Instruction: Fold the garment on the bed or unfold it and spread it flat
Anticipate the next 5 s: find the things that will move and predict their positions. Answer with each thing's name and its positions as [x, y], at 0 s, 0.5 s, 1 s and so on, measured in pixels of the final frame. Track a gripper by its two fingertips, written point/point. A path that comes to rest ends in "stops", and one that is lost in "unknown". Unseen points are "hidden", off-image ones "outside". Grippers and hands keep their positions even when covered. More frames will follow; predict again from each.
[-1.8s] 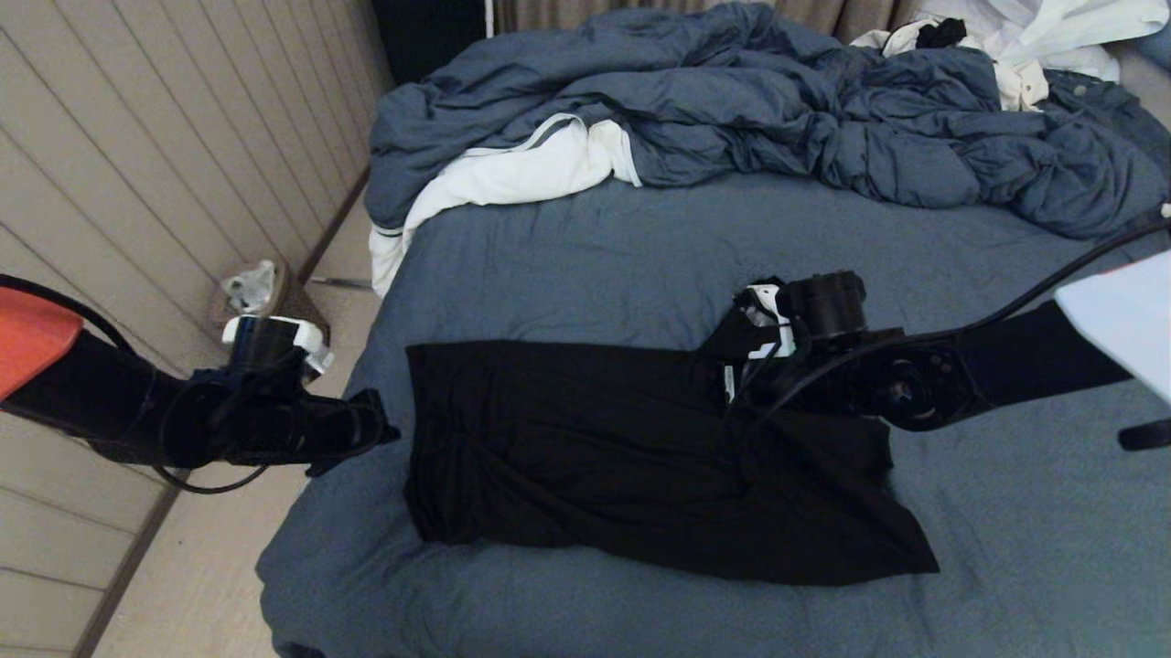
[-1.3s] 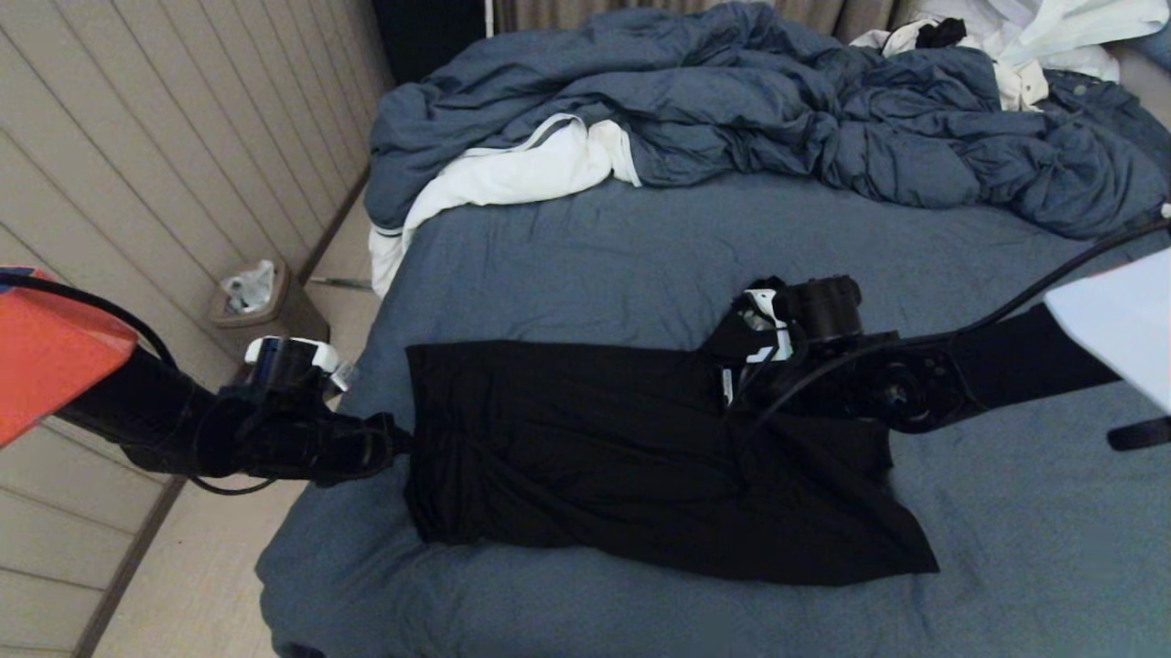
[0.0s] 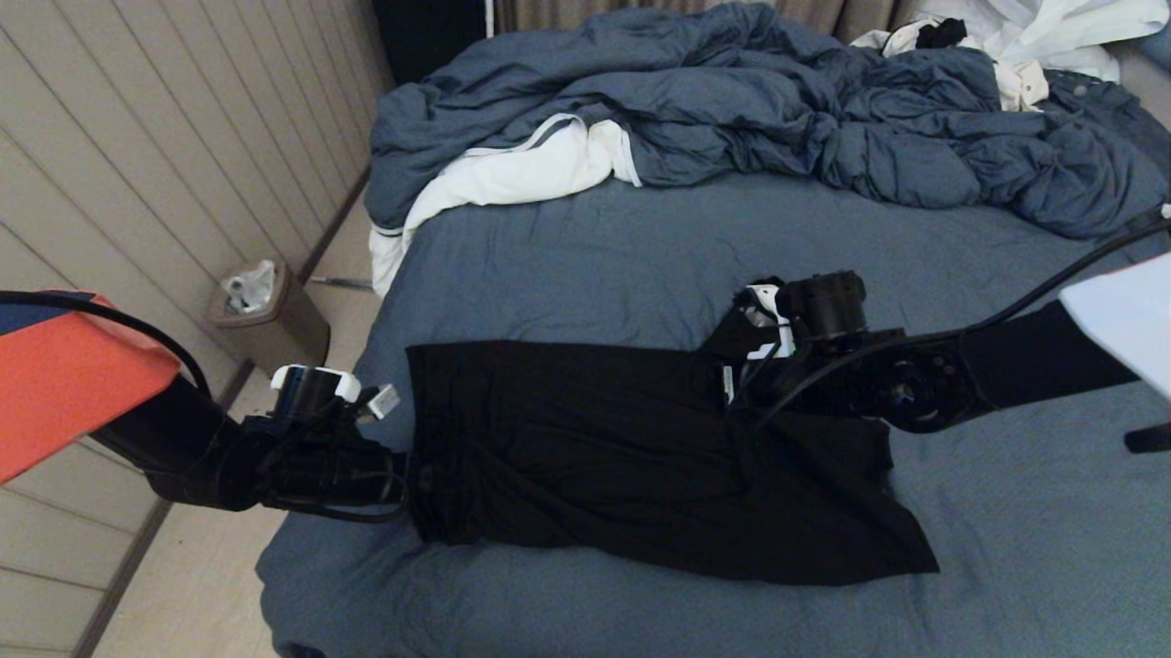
robot's left gripper: [412, 487]/[468, 485] [443, 491]/[486, 490] [470, 500]/[472, 500] [457, 493]/[460, 492] [451, 495]/[453, 495] [451, 498]/[453, 498] [451, 497]/[453, 497] [452, 496]/[455, 496] [453, 495]/[456, 495] [454, 494]/[456, 493] [454, 507]/[457, 507]
robot's right gripper: [719, 387]/[721, 387] [720, 386]/[722, 386] [721, 385]/[723, 384] [763, 381]/[765, 381] [839, 424]/[860, 426] [904, 507]/[953, 509] [873, 564]/[929, 558] [856, 558]/[916, 552] [836, 533]/[900, 532] [839, 528]/[871, 528] [860, 539]/[864, 539]

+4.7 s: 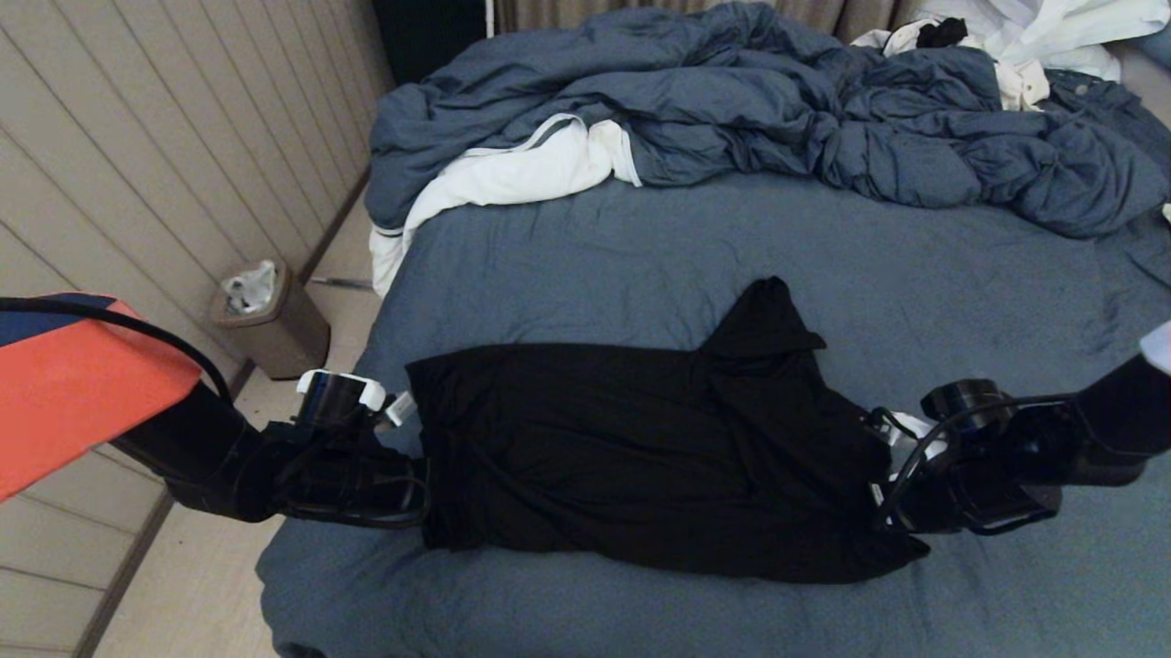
black T-shirt: [673, 453] [677, 464] [682, 483] [685, 500] [683, 504] stops
robot's left gripper: [456, 497]/[459, 497] [448, 521]/[450, 521] [437, 564]/[440, 564] [431, 582]/[434, 583] [420, 589]/[443, 590] [390, 562]/[441, 560] [357, 461]/[412, 449] [393, 393]/[395, 392] [411, 409]/[412, 409] [424, 421]/[445, 416] [416, 424]/[464, 414]
robot's right gripper: [854, 531]/[858, 531] [869, 550]/[874, 549] [895, 582]/[899, 581] [923, 593]/[928, 592] [910, 602]/[936, 596] [901, 573]/[954, 565] [904, 463]/[968, 465] [877, 348]/[880, 348] [827, 329]/[829, 329] [815, 323]/[817, 323] [807, 326]/[809, 326]

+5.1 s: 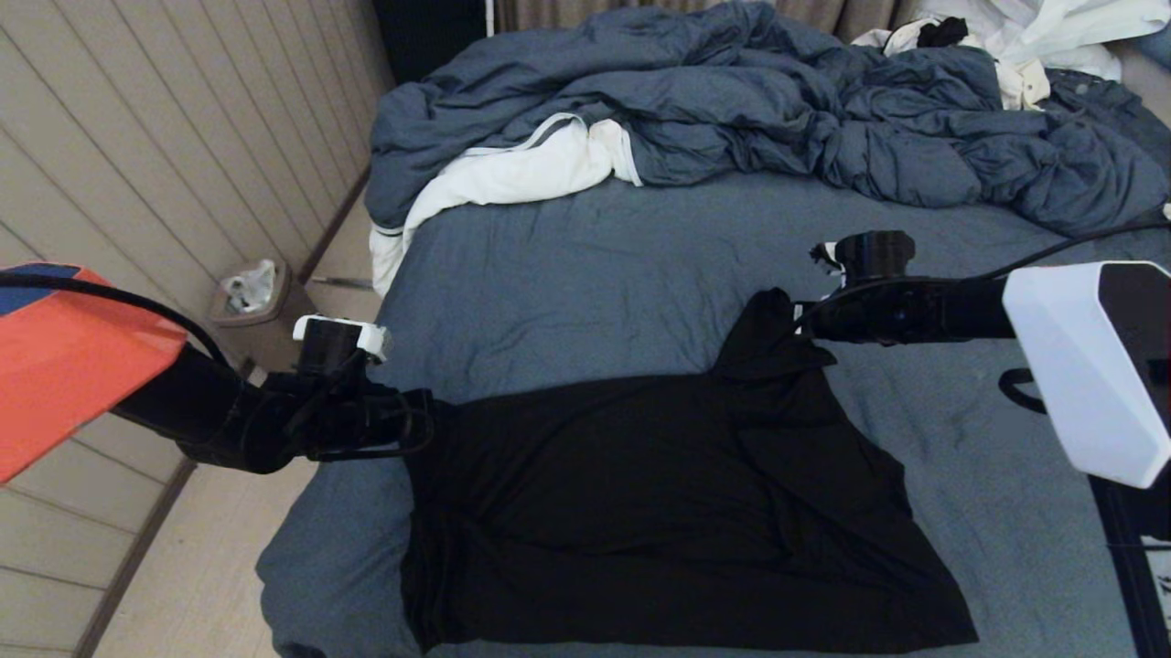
robot's left gripper: [411, 423]/[462, 411] [392, 426]/[452, 411] [413, 436]/[450, 427] [436, 436]/[437, 435] [442, 435]/[443, 435] [449, 438]/[450, 438] [448, 438]/[450, 438] [449, 439]/[450, 438] [450, 439]/[451, 439] [449, 436]/[450, 436] [438, 432]/[440, 432]
robot's right gripper: [807, 326]/[809, 326] [807, 326]/[809, 326] [807, 326]/[809, 326] [807, 325]/[809, 326] [804, 301]/[806, 301] [791, 306]/[819, 307] [765, 314]/[815, 316] [756, 319]/[794, 320] [774, 320]/[776, 320] [787, 306]/[789, 306] [821, 328]/[823, 328]

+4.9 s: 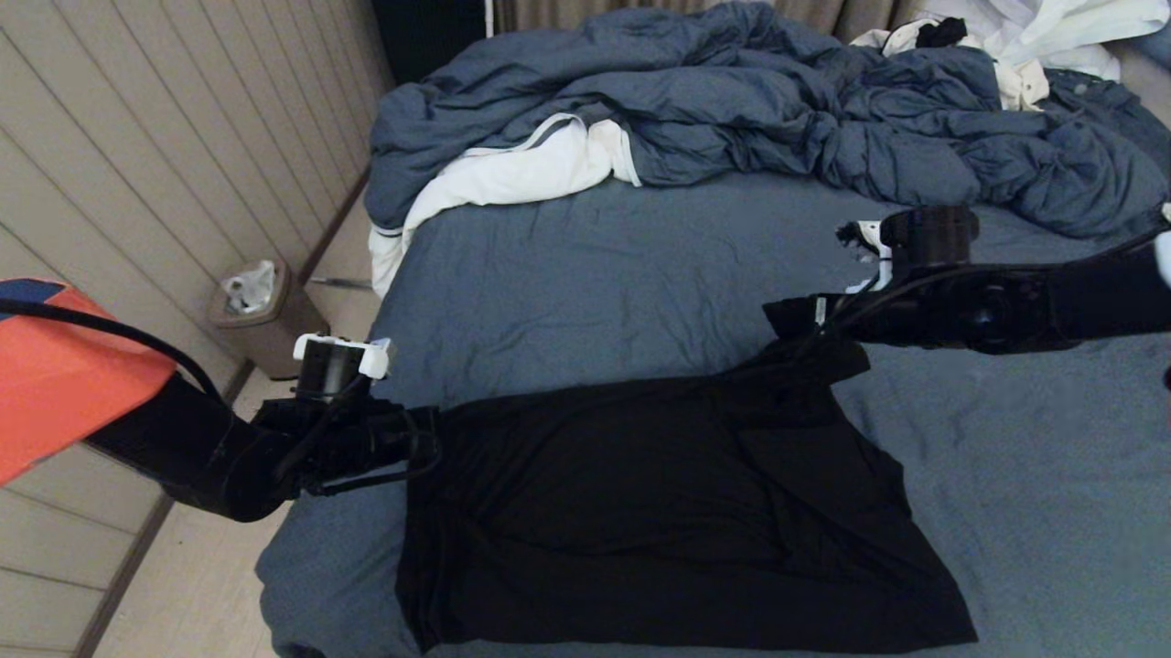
black T-shirt: [681, 510] [686, 522] [682, 537] stops
robot's left gripper: [441, 430]/[442, 430] [425, 448]/[426, 448] [417, 477]/[419, 477] [416, 496]/[419, 496] [392, 505]/[438, 500] [382, 510]/[445, 504] [363, 515]/[435, 508] [330, 522]/[408, 508] [313, 487]/[390, 465] [381, 426]/[432, 410] [503, 450]/[504, 450]
robot's right gripper: [815, 322]/[817, 322] [889, 369]/[891, 369] [923, 455]/[926, 455] [918, 509]/[925, 508] [893, 529]/[945, 519] [881, 508]/[951, 495] [878, 499]/[954, 486] [875, 487]/[954, 475] [863, 460]/[941, 454] [829, 426]/[885, 424] [754, 420]/[757, 420]

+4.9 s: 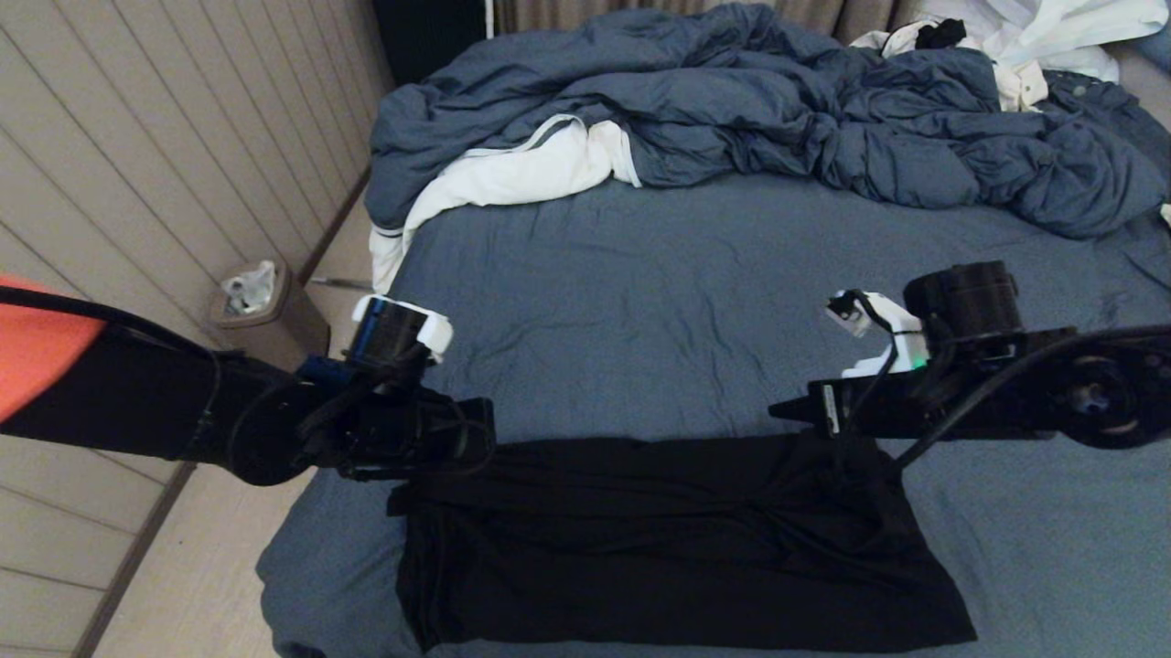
robot's left gripper: [486, 438]/[492, 437] [511, 459]/[512, 459] [505, 461]/[507, 461] [496, 495]/[497, 495] [500, 532]/[502, 532] [493, 507]/[494, 507] [436, 450]/[438, 450] [426, 483]/[427, 483] [435, 524]/[436, 524] [457, 539]/[458, 539] [463, 545]/[465, 545]
robot's right gripper: [778, 419]/[798, 417] [687, 451]/[688, 451] [638, 479]/[640, 478] [626, 485]/[627, 484] [626, 482]/[628, 482] [630, 474]/[632, 473] [631, 466]/[633, 465] stops

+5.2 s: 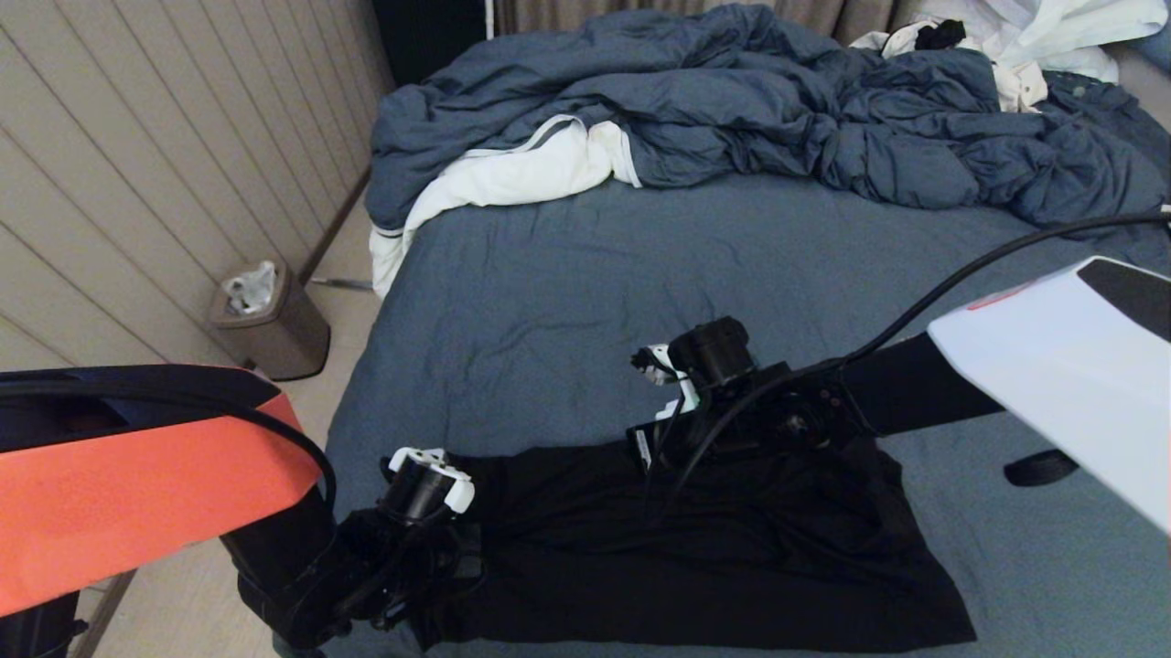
robot's left gripper: [463, 541]/[464, 541] [454, 500]/[455, 500] [389, 439]/[391, 438] [341, 432]/[343, 431] [340, 447]/[342, 446] stops
robot's right gripper: [633, 458]/[635, 457] [645, 437]/[647, 437] [734, 390]/[736, 390] [868, 398]/[870, 398] [914, 478]/[943, 477] [887, 519]/[935, 511] [865, 543]/[921, 526] [829, 557]/[883, 534] [825, 542]/[865, 527] [842, 542]/[846, 540] [857, 509]/[861, 508]

